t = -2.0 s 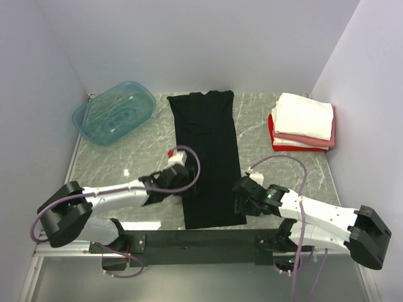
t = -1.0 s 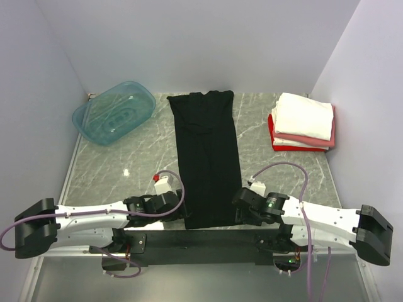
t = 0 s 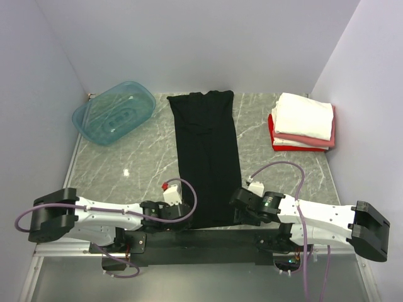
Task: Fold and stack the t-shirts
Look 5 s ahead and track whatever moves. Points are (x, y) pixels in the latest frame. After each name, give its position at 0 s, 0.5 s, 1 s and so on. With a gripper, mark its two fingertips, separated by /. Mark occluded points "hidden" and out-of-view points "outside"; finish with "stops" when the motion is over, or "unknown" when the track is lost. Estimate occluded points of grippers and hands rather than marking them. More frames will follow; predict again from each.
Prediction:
black t-shirt: (208, 159) (207, 161) (202, 172) (202, 160) (203, 151) (202, 146) stops
robot's left gripper: (187, 223)/(191, 222) (188, 227)/(188, 227) (181, 240)/(181, 240) (185, 207)/(185, 207) (181, 172)/(181, 172) (182, 152)/(182, 152) (181, 151)/(181, 151) (174, 148)/(190, 143) (198, 170)/(214, 169) (196, 176)/(213, 175) (165, 183)/(183, 179)
robot's right gripper: (235, 220)/(246, 222) (241, 223)/(241, 223) (236, 233)/(236, 233) (233, 209)/(233, 209) (227, 169)/(227, 169) (228, 157)/(228, 157) (225, 152)/(225, 152) (221, 144)/(230, 144) (218, 156)/(227, 157) (230, 176)/(240, 177) (230, 181)/(241, 182)

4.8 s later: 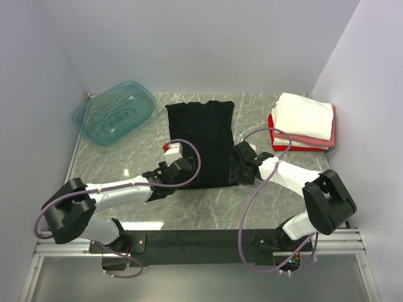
black t-shirt: (202, 145) (202, 145) (202, 145) (202, 145) (202, 147) (201, 159) (203, 176) (205, 187) (208, 198) (208, 191) (208, 186)
robot's left gripper: (178, 177)/(196, 174) (160, 187)/(178, 183) (161, 188)/(178, 184) (169, 187)/(181, 184) (177, 188)/(177, 188) (174, 203)/(174, 203) (177, 226)/(177, 226) (178, 242)/(178, 242) (177, 232)/(177, 232) (184, 206)/(184, 206) (181, 182)/(181, 182)
robot's right gripper: (231, 181)/(242, 183) (231, 184)/(240, 185) (234, 184)/(234, 184) (233, 184)/(233, 184) (232, 185)/(232, 185) (231, 196)/(231, 196) (239, 219)/(239, 219) (244, 235)/(244, 235) (245, 226)/(245, 226) (243, 193)/(243, 193) (242, 176)/(242, 176)

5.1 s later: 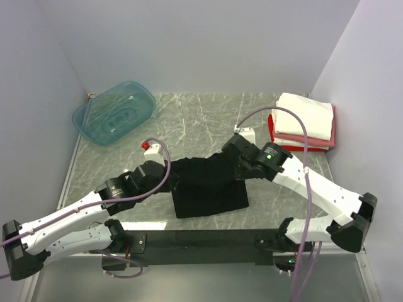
black t-shirt: (208, 185) (208, 184) (208, 182) (206, 175) (205, 172) (205, 172) (205, 172) (205, 172) (202, 173) (197, 175) (205, 170)
robot's left gripper: (179, 178)/(179, 178) (175, 175)/(175, 175) (174, 170)/(174, 170) (169, 161)/(173, 160) (154, 148)/(170, 142) (163, 168)/(179, 164) (166, 175)/(182, 171) (170, 172)/(183, 168) (172, 171)/(184, 167) (173, 170)/(185, 167) (167, 171)/(181, 167)
robot's right gripper: (241, 172)/(241, 172) (237, 162)/(237, 162) (233, 156)/(233, 156) (229, 146)/(230, 146) (225, 135)/(240, 135) (235, 161)/(248, 163) (233, 165)/(245, 169) (220, 165)/(232, 167) (208, 168)/(220, 169) (201, 171)/(208, 171) (211, 169)/(211, 169)

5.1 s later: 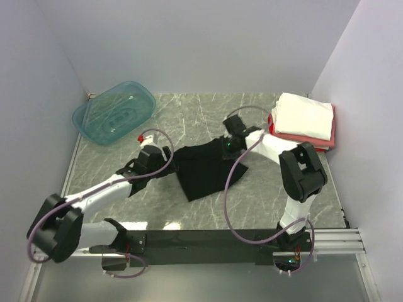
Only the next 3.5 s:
black t-shirt: (208, 168) (250, 119) (279, 107) (297, 102) (301, 108) (303, 113) stops
robot's left gripper: (164, 169)/(178, 165) (157, 176)/(172, 172) (154, 181)/(169, 177) (154, 182)/(169, 177) (154, 182)/(169, 178) (154, 182)/(170, 178) (154, 179)/(169, 174) (151, 173)/(167, 168)
robot's right gripper: (224, 160)/(224, 160) (255, 106)/(255, 106) (292, 94)/(292, 94) (310, 92)/(311, 92) (317, 99)/(320, 100) (328, 93)/(348, 102) (313, 119)/(331, 132) (256, 150)/(275, 155)

